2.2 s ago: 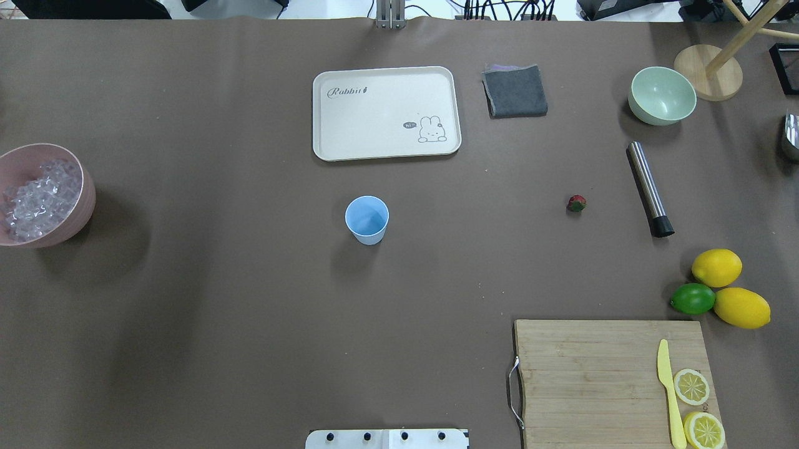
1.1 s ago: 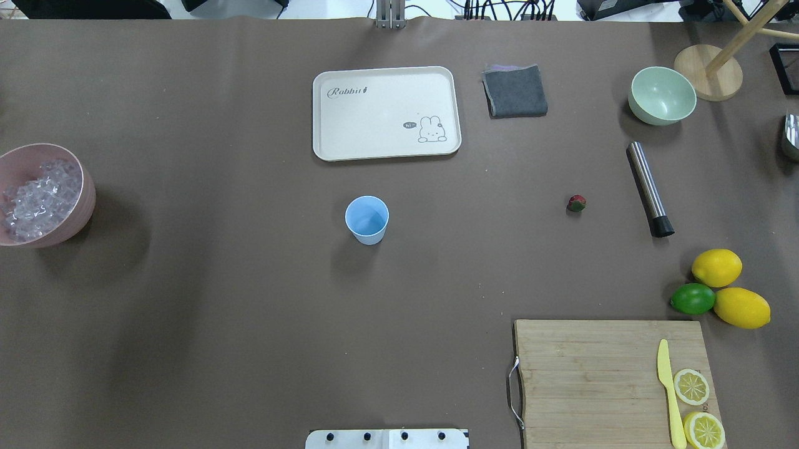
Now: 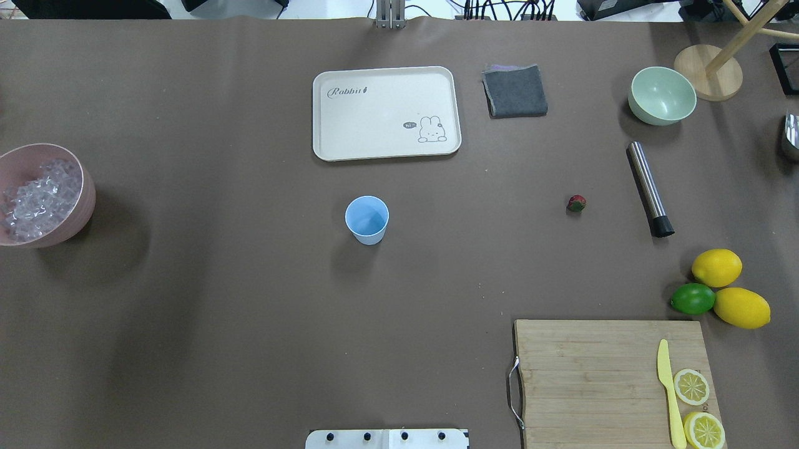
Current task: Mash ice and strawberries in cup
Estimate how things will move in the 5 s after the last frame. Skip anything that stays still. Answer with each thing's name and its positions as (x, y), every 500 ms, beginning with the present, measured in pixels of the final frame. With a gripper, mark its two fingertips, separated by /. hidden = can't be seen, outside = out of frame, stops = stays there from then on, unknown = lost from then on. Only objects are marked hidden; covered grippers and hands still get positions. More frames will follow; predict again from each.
robot's left gripper: outside outside outside outside outside outside outside outside outside/(3, 165) outside/(31, 165) (4, 173)/(45, 174)

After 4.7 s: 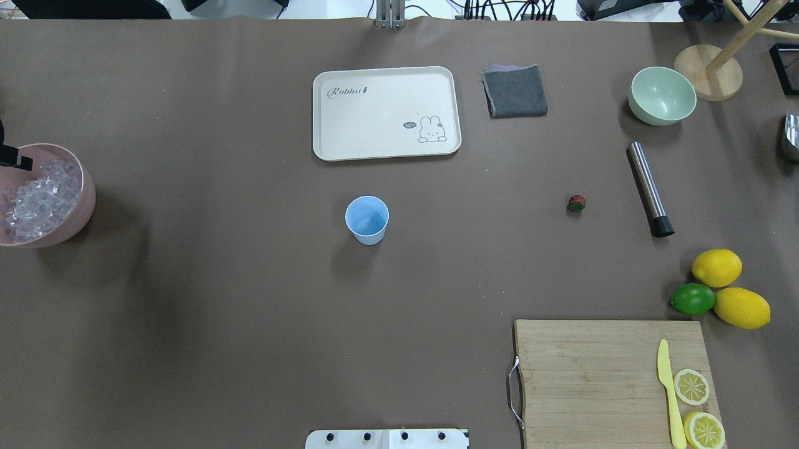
clear ice cube: (55, 183) (55, 183) (55, 183) (55, 183) (55, 183) (55, 185) (51, 184) (26, 161) (83, 145) (172, 134) (282, 165)
robot's left gripper: outside/(37, 168) (10, 178)/(49, 180) (14, 185)/(53, 187) (24, 192)/(62, 195) (30, 192)/(68, 195) (47, 193)/(65, 195) (46, 189)/(64, 191) (19, 162)/(37, 163) (38, 126)/(55, 124) (167, 139)/(185, 134) (280, 169)/(302, 164)

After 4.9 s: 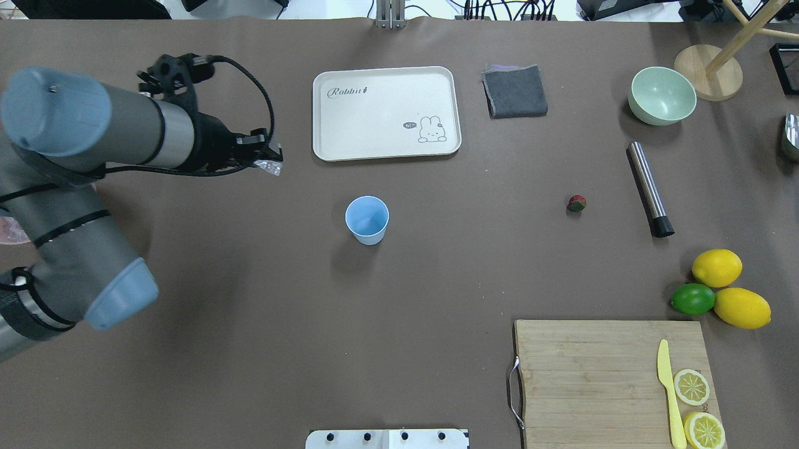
clear ice cube: (270, 161) (324, 181) (362, 199) (372, 208) (373, 214) (367, 222) (361, 224) stops
robot's left gripper: (260, 162)/(281, 157) (320, 181)/(342, 176) (348, 203)/(370, 200) (355, 214)/(377, 211) (345, 219)/(388, 215) (333, 204)/(380, 199) (262, 160)/(311, 159) (124, 128)/(172, 135) outside/(42, 151) outside/(22, 173) outside/(38, 183)

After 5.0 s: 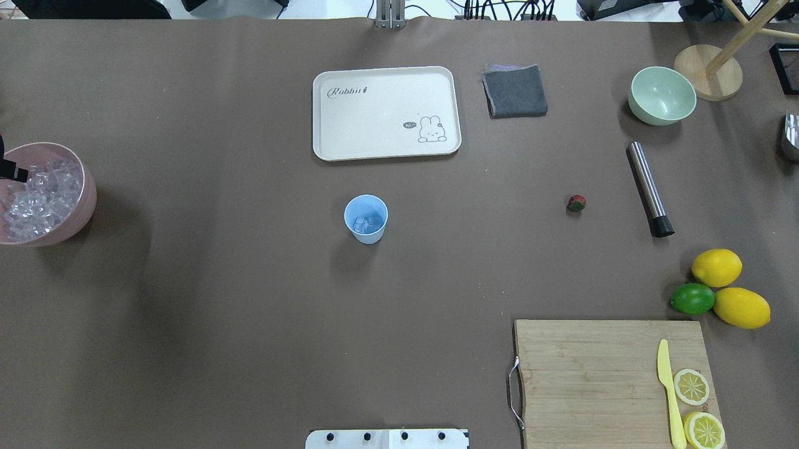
clear ice cube: (25, 207) (25, 207) (25, 207) (25, 207) (25, 207) (25, 207) (25, 207) (25, 207) (25, 207) (15, 194) (7, 146)
robot's left gripper: outside/(39, 184) (2, 193)/(46, 197) (8, 199)/(48, 203) (9, 202)/(48, 206) (9, 205)/(46, 209) (11, 210)/(40, 213) (16, 209)/(40, 211) (18, 210)/(41, 212) (23, 211)/(37, 213) (16, 200)/(30, 202) outside/(12, 153)

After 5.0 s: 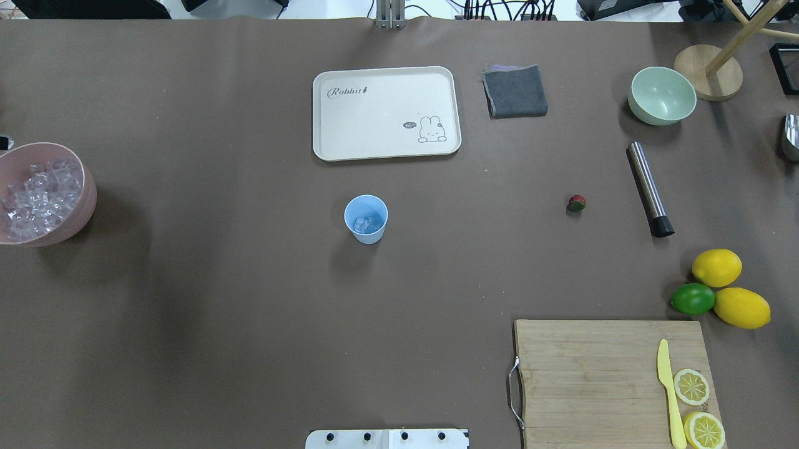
clear ice cube: (6, 143) (126, 115) (267, 146) (349, 188) (360, 202) (366, 213) (371, 223) stops
robot's left gripper: (0, 149)/(15, 149) (127, 115)/(139, 112) (262, 152)/(275, 149) (344, 194)/(358, 192) (350, 208)/(364, 207) (356, 212)/(383, 209) (336, 181)/(380, 173) (277, 116)/(325, 104) (169, 65)/(219, 56) (48, 31)/(100, 26) (15, 22)/(66, 16)
robot's right gripper: outside outside outside outside outside outside outside outside (730, 138)/(768, 110) (624, 167)/(661, 146) (588, 190)/(625, 172)

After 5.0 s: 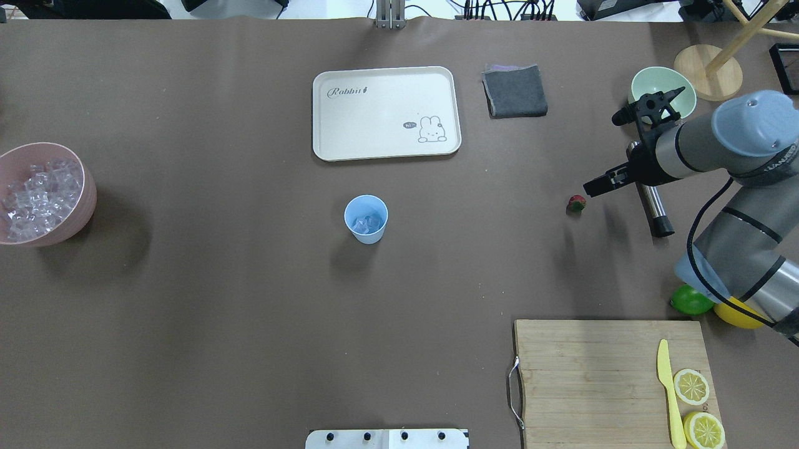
red strawberry: (576, 203) (576, 203) (576, 203) (574, 198) (565, 175) (499, 150) (417, 164) (378, 200) (365, 221) hidden hidden
robot's right gripper: (586, 191)/(623, 173) (571, 207)/(608, 191) (563, 216)/(598, 201) (565, 210)/(580, 204) (559, 187)/(573, 181) (481, 147)/(496, 145) (406, 164)/(422, 161) (376, 202)/(393, 199) (360, 224)/(377, 220) (353, 220)/(370, 215) (349, 217)/(376, 211)

